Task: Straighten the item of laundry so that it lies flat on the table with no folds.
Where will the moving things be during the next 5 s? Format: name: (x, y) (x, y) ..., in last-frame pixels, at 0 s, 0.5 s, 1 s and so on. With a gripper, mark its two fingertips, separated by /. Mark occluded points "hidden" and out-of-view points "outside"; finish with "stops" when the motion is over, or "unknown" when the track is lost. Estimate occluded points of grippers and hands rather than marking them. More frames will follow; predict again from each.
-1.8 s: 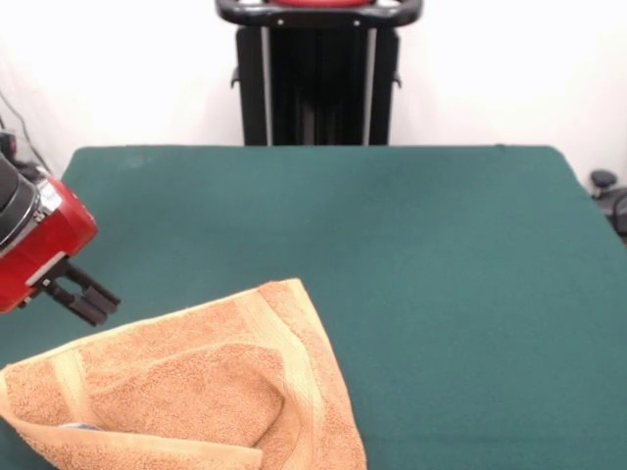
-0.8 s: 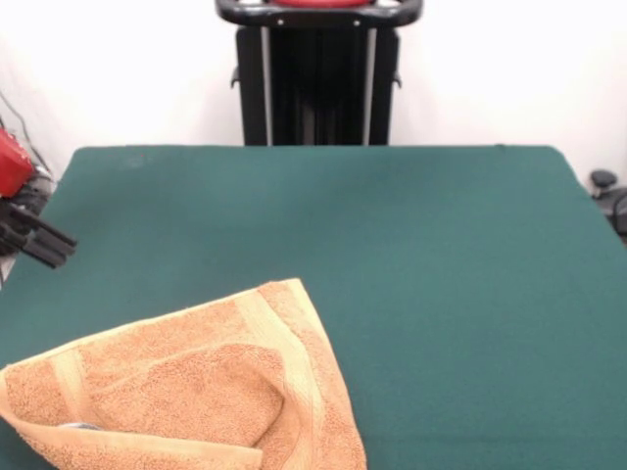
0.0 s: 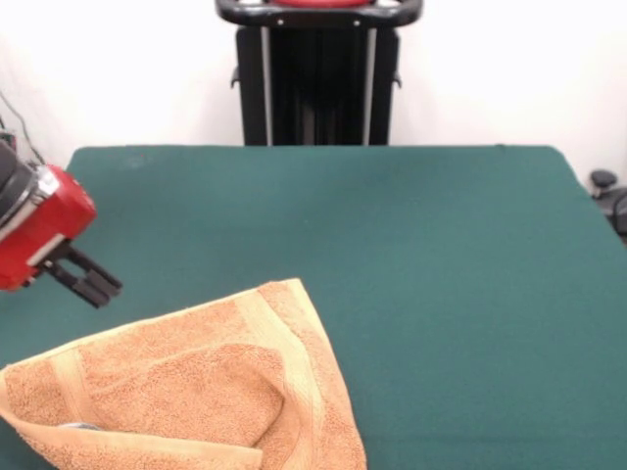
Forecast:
gripper: (111, 293)/(111, 293) (172, 286)/(172, 286) (203, 285)/(203, 285) (209, 309)/(209, 309) (218, 313)/(218, 313) (238, 307)/(238, 307) (250, 308)/(250, 308) (269, 307)/(269, 307) (282, 306)/(282, 306) (289, 312)/(289, 312) (289, 311)/(289, 311)

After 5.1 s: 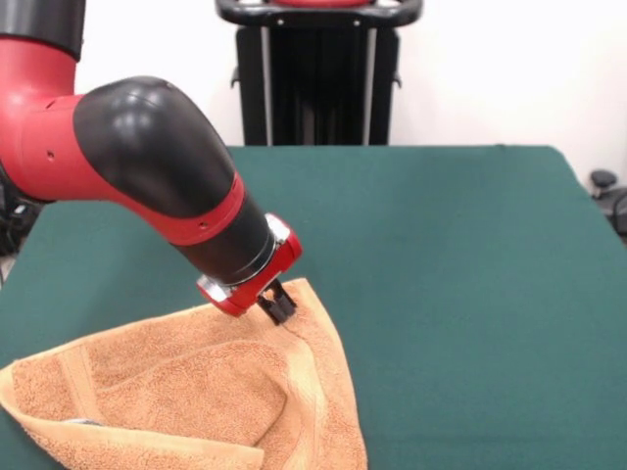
orange towel: (213, 396) (213, 396) (213, 395) (214, 392) (217, 385) (222, 374) (232, 358) (246, 336) (267, 307) (275, 296) (278, 292)
gripper: (289, 311)/(289, 311) (288, 311)/(288, 311) (288, 309)/(288, 309) (288, 304)/(288, 304) (289, 296)/(289, 296) (290, 286)/(290, 286) (296, 272)/(296, 272) (308, 256)/(308, 256) (338, 222)/(338, 222) (360, 176)/(360, 176) (373, 137)/(373, 137)

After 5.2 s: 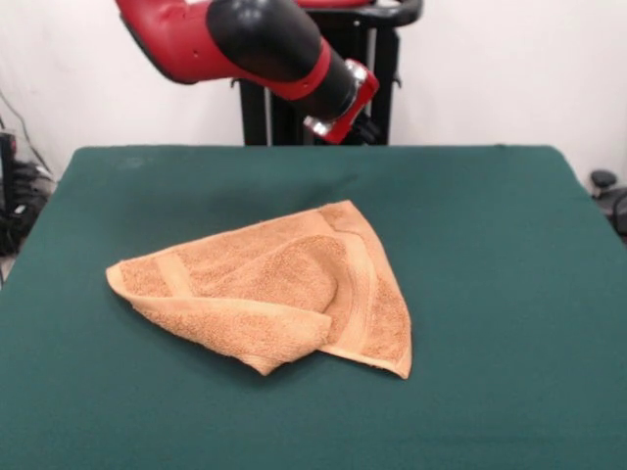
gripper: (376, 129)/(376, 129) (347, 125)/(347, 125) (270, 133)/(270, 133) (214, 159)/(214, 159) (193, 218)/(193, 218) (207, 254)/(207, 254) (174, 280)/(174, 280) (151, 292)/(151, 292) (170, 295)/(170, 295) (189, 298)/(189, 298) (203, 300)/(203, 300)

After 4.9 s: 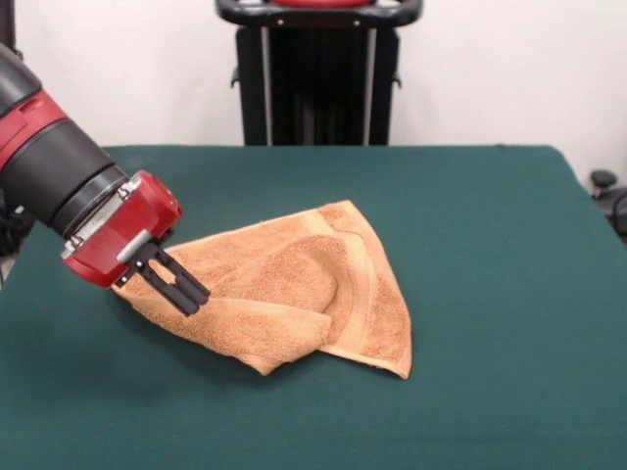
orange towel: (278, 292) (278, 292) (278, 292) (278, 292) (280, 288) (279, 289) (279, 290) (280, 290) (281, 291) (277, 299) (261, 327)
gripper: (199, 300)/(199, 300) (234, 287)/(234, 287) (269, 265)/(269, 265) (293, 269)/(293, 269) (307, 273)/(307, 273) (283, 281)/(283, 281) (247, 289)/(247, 289) (252, 301)/(252, 301) (264, 313)/(264, 313) (251, 320)/(251, 320) (189, 311)/(189, 311)

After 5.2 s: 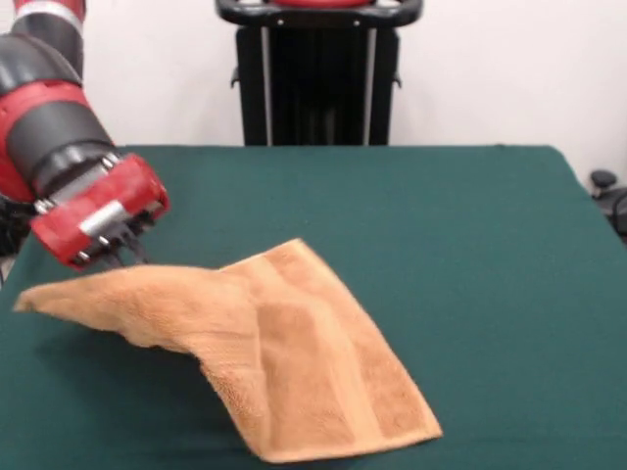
orange towel: (255, 338) (219, 356) (218, 390) stops
gripper: (157, 295)/(157, 295) (94, 242)/(94, 242) (69, 245)/(69, 245) (59, 255)/(59, 255) (184, 307)/(184, 307) (242, 332)/(242, 332) (253, 334)/(253, 334) (237, 323)/(237, 323) (213, 313)/(213, 313) (222, 309)/(222, 309) (223, 312)/(223, 312)

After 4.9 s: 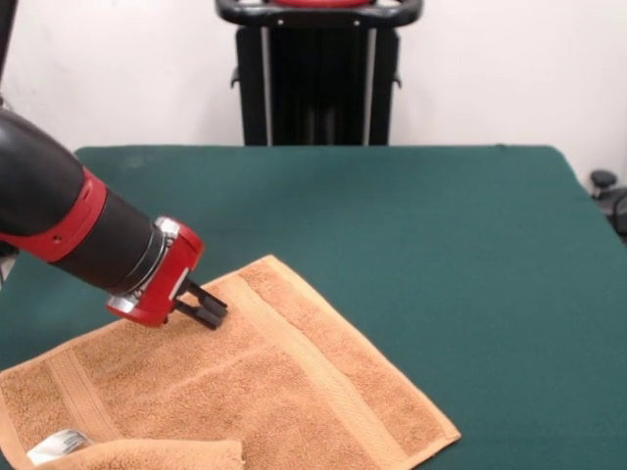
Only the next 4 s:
orange towel: (218, 390) (218, 390) (218, 389) (217, 388) (217, 385) (218, 383) (219, 382) (225, 377) (238, 369)
gripper: (223, 312)/(223, 312) (222, 312)/(222, 312) (221, 311)/(221, 311) (219, 304)/(219, 304) (224, 292)/(224, 292) (225, 290)/(225, 290) (230, 287)/(230, 287) (241, 280)/(241, 280) (262, 270)/(262, 270)

